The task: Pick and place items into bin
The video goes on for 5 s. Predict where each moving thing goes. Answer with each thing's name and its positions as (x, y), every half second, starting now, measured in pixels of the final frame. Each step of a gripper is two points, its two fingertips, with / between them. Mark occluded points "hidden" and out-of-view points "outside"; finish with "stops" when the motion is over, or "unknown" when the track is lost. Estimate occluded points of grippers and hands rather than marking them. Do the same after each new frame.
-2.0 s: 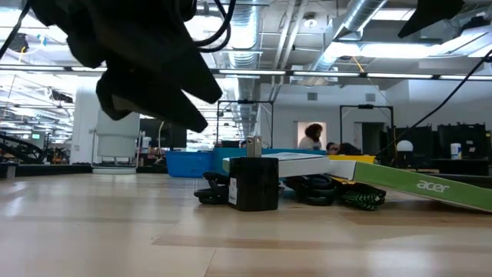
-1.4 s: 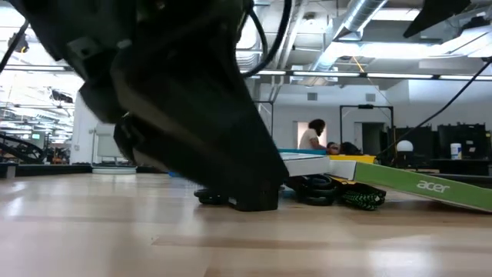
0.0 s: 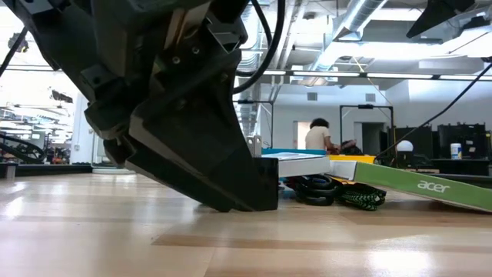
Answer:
black power adapter: (254, 183) (254, 183) (254, 183) (254, 183) (254, 183) (254, 183) (254, 183) (254, 183) (288, 187) (331, 192) (357, 195)
green and white Acer box: (419, 185) (419, 185) (419, 185) (419, 185) (419, 185) (419, 185) (419, 185) (419, 185) (426, 190) (436, 195) (441, 198)
robot's left gripper: (209, 228)/(234, 234) (201, 231)/(224, 239) (204, 222)/(227, 230) (205, 217)/(228, 225) (210, 213)/(231, 223) (221, 205)/(243, 215) (225, 202)/(248, 211) (228, 198)/(252, 206) (238, 196)/(263, 201) (244, 202)/(252, 204) (260, 200)/(266, 199)

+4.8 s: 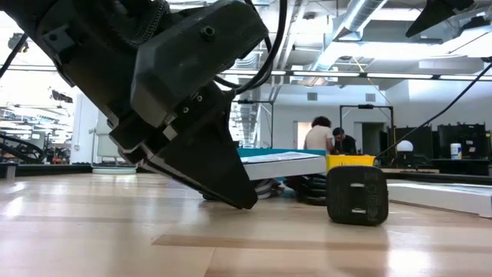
robot's left gripper: (245, 205)/(251, 206) (283, 197)/(291, 195) (296, 196)/(306, 191) (280, 215)/(289, 212) (204, 35)/(207, 26) outside outside (145, 7)/(143, 2) outside outside outside
robot's right gripper: (410, 37)/(412, 36) (410, 37)/(412, 36) (410, 37)/(412, 36) (421, 29)/(416, 32) (429, 28)/(412, 29) (350, 3)/(338, 7) (379, 28)/(359, 42) (402, 31)/(350, 39) (447, 60)/(372, 52) (416, 62)/(339, 44) (418, 72)/(330, 52)

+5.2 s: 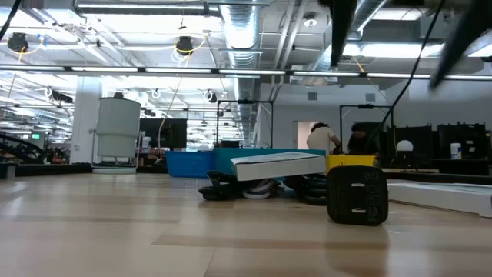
robot's right gripper: (435, 85)/(336, 64) (415, 108)/(318, 83) (421, 142)/(325, 117) (394, 175)/(308, 150) (402, 175)/(312, 151) (376, 171)/(294, 150) (390, 171)/(302, 150) (417, 237)/(324, 214) (404, 229)/(314, 208) (410, 229)/(320, 209) (440, 235)/(337, 215)

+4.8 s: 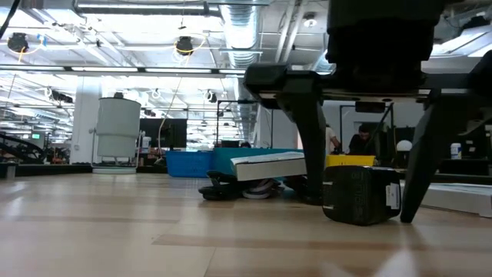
black power adapter: (361, 195) (367, 195) (374, 195) (380, 195) (382, 181) (360, 112) (333, 75) (325, 105) (331, 116) (337, 127) (335, 127)
robot's right gripper: (424, 232)/(328, 212) (463, 231)/(348, 212) (441, 224)/(334, 206) (419, 217)/(345, 205) (425, 214)/(357, 204) (388, 97)/(333, 100) (356, 84)/(331, 93) (321, 111)/(311, 117) (323, 127)/(321, 131) (335, 132)/(336, 135) (334, 133)/(335, 136)

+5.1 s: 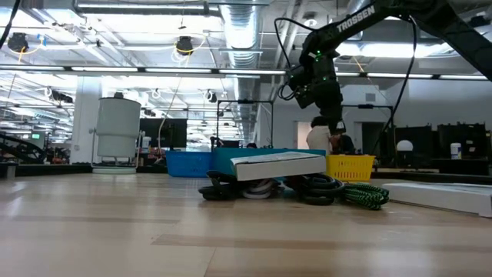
robot's left gripper: outside outside outside outside outside outside outside outside (121, 6)/(123, 1) (152, 16)/(153, 11) (187, 34)/(188, 28)
robot's right gripper: (335, 132)/(336, 136) (335, 132)/(336, 135) (336, 79)/(339, 85) outside (367, 42)/(371, 53) (334, 61)/(346, 78) (313, 61)/(323, 84) (297, 67)/(310, 97) (319, 95)/(336, 125) stops

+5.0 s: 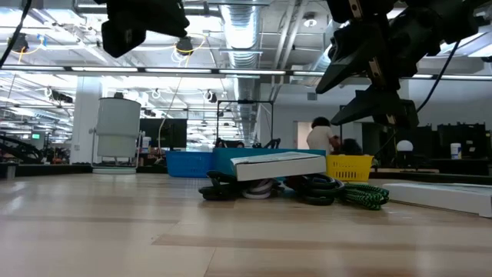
robot's left gripper: (187, 34)/(188, 28) (210, 6)/outside outside (141, 7)/(139, 0) (140, 19)/(139, 12) (141, 32)/(140, 26) (137, 75)/(137, 69) (139, 100)/(139, 95) (145, 100)/(145, 94) (150, 137)/(150, 132) (166, 199)/(167, 196)
robot's right gripper: (319, 93)/(333, 123) (317, 91)/(330, 121) (336, 91)/(349, 122) (315, 94)/(331, 127) (297, 110)/(316, 149) (297, 128)/(317, 162) (298, 135)/(319, 167) (294, 137)/(314, 167) stops

